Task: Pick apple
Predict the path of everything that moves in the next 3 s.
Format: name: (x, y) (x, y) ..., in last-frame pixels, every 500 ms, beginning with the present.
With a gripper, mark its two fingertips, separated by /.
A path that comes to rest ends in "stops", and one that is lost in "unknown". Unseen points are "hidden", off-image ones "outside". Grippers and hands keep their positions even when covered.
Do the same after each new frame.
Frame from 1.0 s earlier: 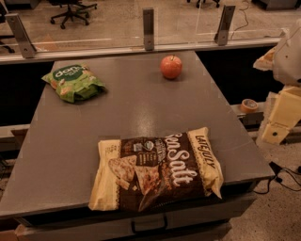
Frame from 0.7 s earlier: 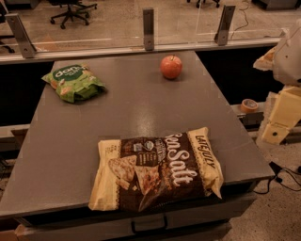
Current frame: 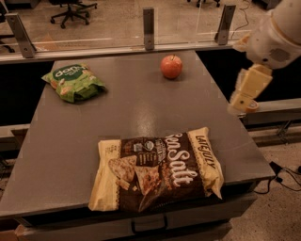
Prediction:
robot gripper: (233, 112)/(231, 103) (207, 97)/(208, 86) (181, 82)/(185, 69) (171, 78)/(173, 64) (163, 76)/(166, 62) (162, 73)/(164, 60) (162, 71)/(162, 58)

